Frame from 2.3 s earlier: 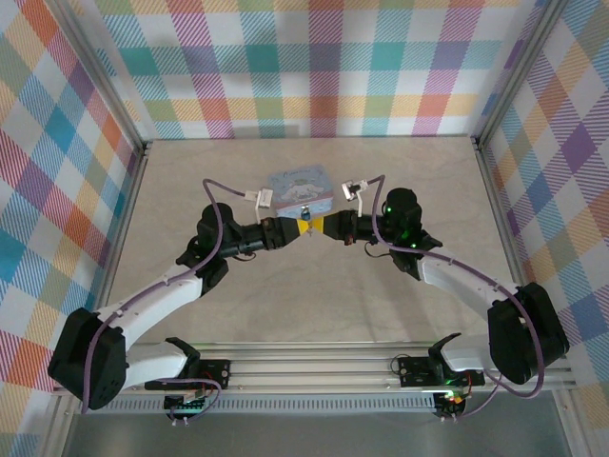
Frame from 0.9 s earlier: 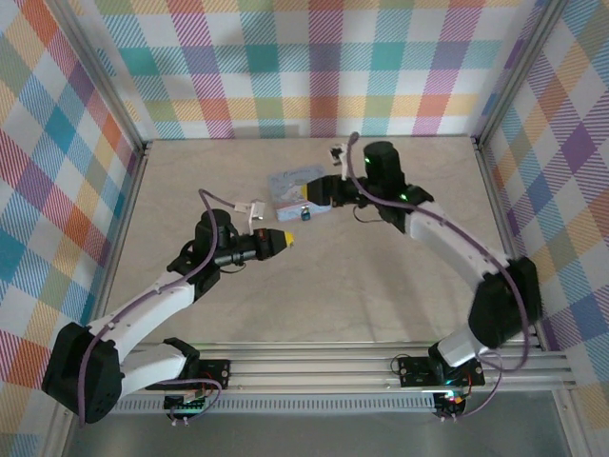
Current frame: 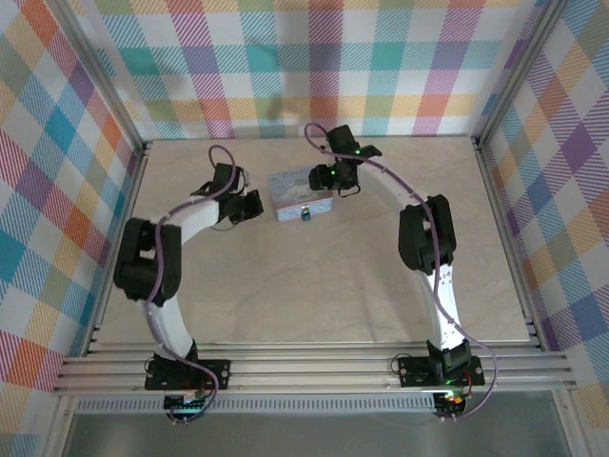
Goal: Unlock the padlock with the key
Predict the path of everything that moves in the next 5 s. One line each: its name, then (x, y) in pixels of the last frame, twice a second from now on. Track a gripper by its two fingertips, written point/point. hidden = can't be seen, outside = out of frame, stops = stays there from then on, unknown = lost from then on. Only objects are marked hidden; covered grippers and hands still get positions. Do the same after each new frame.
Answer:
light blue tin box: (301, 192) (302, 199) (312, 222) (313, 224) (313, 224) (313, 224) (313, 223) (313, 223) (315, 223) (320, 223) (324, 223)
small blue padlock: (305, 214) (305, 221) (316, 246) (316, 248) hidden hidden hidden hidden hidden hidden (321, 240)
small silver keys on ring: hidden hidden hidden hidden (274, 254) (273, 260) (278, 264) (283, 268) (290, 267) (302, 258) (312, 251)
robot's left gripper: (259, 209)/(259, 209) (269, 209)/(270, 209) (278, 234)/(278, 234) (265, 242)/(265, 242) (269, 259)/(269, 259) (268, 264)/(268, 264) (268, 267)/(268, 267) (271, 271)/(271, 271) (291, 272)/(291, 272) (303, 261)/(303, 262) (309, 254)/(309, 254)
robot's right gripper: (314, 185)/(330, 184) (318, 197)/(331, 197) (330, 225)/(346, 226) (342, 244)/(358, 246) (311, 257)/(326, 257) (308, 250)/(323, 250) (308, 244)/(318, 243) (310, 245)/(317, 244) (313, 242)/(319, 243) (318, 244)/(323, 245) (320, 239)/(324, 241)

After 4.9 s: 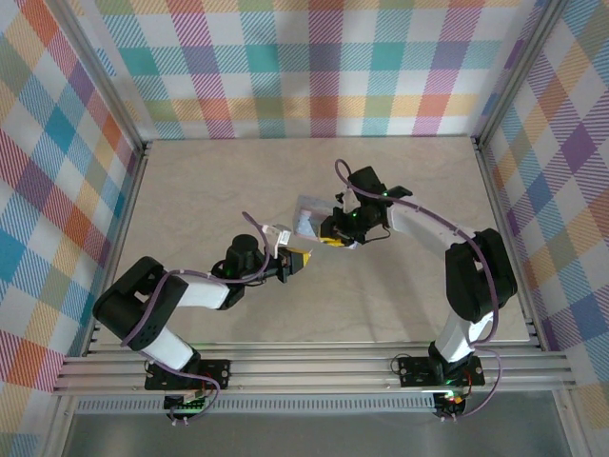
robot's left gripper: (308, 255)/(308, 255) (313, 249)/(313, 249) (314, 248)/(314, 248) (316, 250)/(316, 250) (314, 248)/(314, 248) (314, 250)/(314, 250) (314, 248)/(314, 248) stops

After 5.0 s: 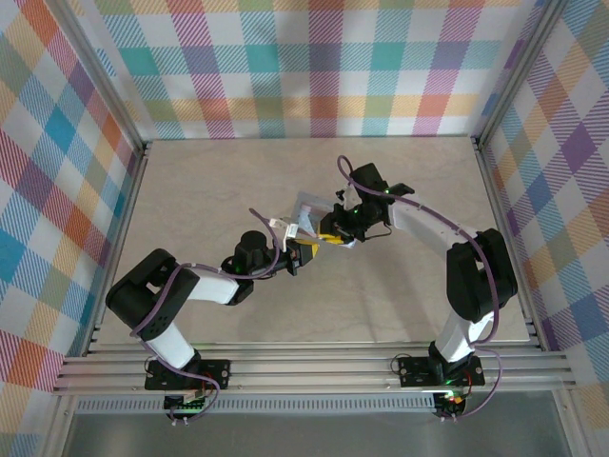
light blue tin box: (324, 220) (326, 220) (326, 223) (328, 223) (331, 224) (335, 228) (337, 231) stops
small blue padlock: (321, 237) (322, 238) (323, 241) (323, 239) (324, 241) (327, 244) (329, 247) stops
small silver keys on ring: (320, 243) (321, 243) (322, 245) (322, 245) (323, 246) (326, 248) (328, 251) (331, 252) stops
robot's left gripper: (317, 246)/(317, 246) (317, 246)/(318, 246) (319, 247)/(319, 247) (319, 246)/(319, 246) (321, 247)/(321, 247) (324, 254)/(324, 254) (328, 253)/(328, 253) stops
robot's right gripper: (319, 236)/(324, 238) (320, 237)/(325, 239) (322, 240)/(327, 242) (322, 238)/(327, 241) (324, 239)/(329, 242) (326, 245)/(331, 248) (329, 244)/(334, 247) stops

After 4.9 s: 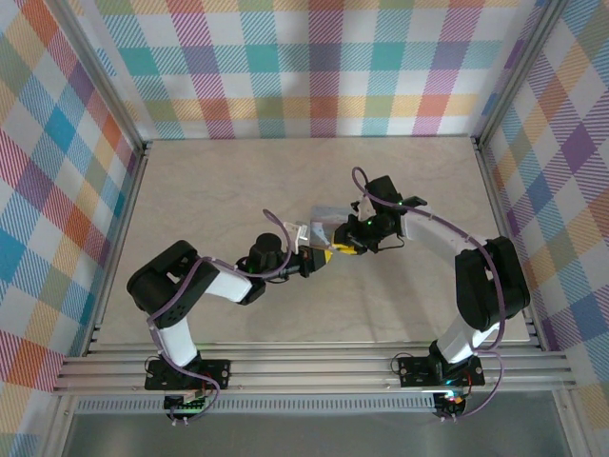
light blue tin box: (341, 229) (343, 231) (344, 231) (344, 228) (338, 228) (343, 227) (344, 224) (348, 217) stops
robot's left gripper: (331, 253)/(331, 253) (336, 261)/(336, 261) (335, 255)/(335, 255) (331, 254)/(331, 254) (324, 254)/(324, 254) (322, 246)/(330, 250) (315, 251)/(322, 252) (307, 257)/(315, 259) (290, 255)/(299, 257) (271, 270)/(281, 271) (266, 271)/(276, 272)
robot's right gripper: (333, 246)/(337, 249) (336, 252)/(341, 255) (336, 249)/(341, 251) (335, 246)/(340, 248) (329, 246)/(334, 249) (333, 242)/(337, 245) (337, 242)/(341, 245) (336, 243)/(347, 246) (328, 253)/(336, 250) (315, 264)/(322, 255) (318, 260)/(324, 251)

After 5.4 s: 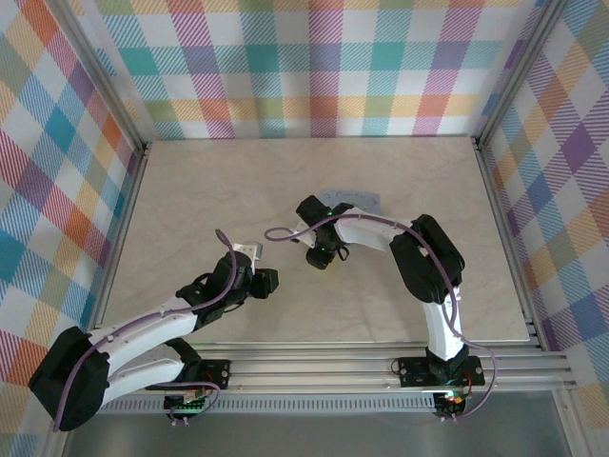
small silver keys on ring: hidden hidden hidden hidden (296, 238) (296, 238) (297, 237) (298, 236) (300, 238) (301, 241) (307, 246)
robot's left gripper: (265, 273)/(275, 274) (262, 274)/(272, 274) (259, 274)/(270, 274) (278, 259)/(289, 261) (295, 243)/(302, 246) (296, 235)/(300, 236) (299, 235)/(299, 235) (298, 237)/(298, 237) (300, 242)/(300, 242) (299, 246)/(299, 246) (288, 241)/(295, 245)
robot's right gripper: (318, 261)/(325, 251) (324, 265)/(329, 256) (322, 261)/(322, 261) (308, 235)/(308, 235) (298, 231)/(298, 230) (297, 229)/(297, 229) (297, 228)/(300, 228) (297, 230)/(301, 231) (299, 228)/(301, 228) (301, 234)/(302, 234) (307, 233)/(307, 233)

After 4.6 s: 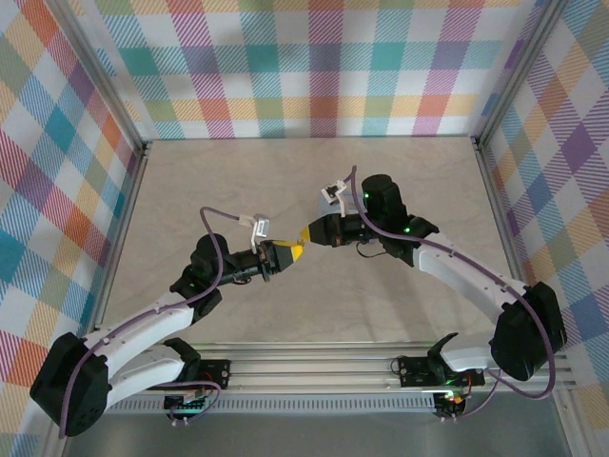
small silver keys on ring: (302, 242) (308, 247) (305, 240) (304, 237) (303, 240) (301, 244) (300, 248) (305, 252) (308, 253) (309, 253) (313, 262)
robot's left gripper: (300, 247)/(300, 247) (282, 236)/(289, 241) (296, 230)/(299, 232) (301, 230)/(302, 231) (304, 232)/(304, 232) (295, 240)/(295, 240) (297, 251)/(297, 251) (302, 258)/(302, 258) (305, 257)/(305, 257) (305, 257)/(305, 257) (311, 263)/(311, 264)
robot's right gripper: (301, 235)/(302, 235) (308, 228)/(308, 228) (305, 223)/(305, 223) (305, 222)/(305, 222) (306, 222)/(306, 222) (317, 221)/(329, 219) (341, 243)/(357, 243) (341, 241)/(357, 243) (342, 234)/(356, 237) (345, 234)/(351, 235) (342, 240)/(347, 240)

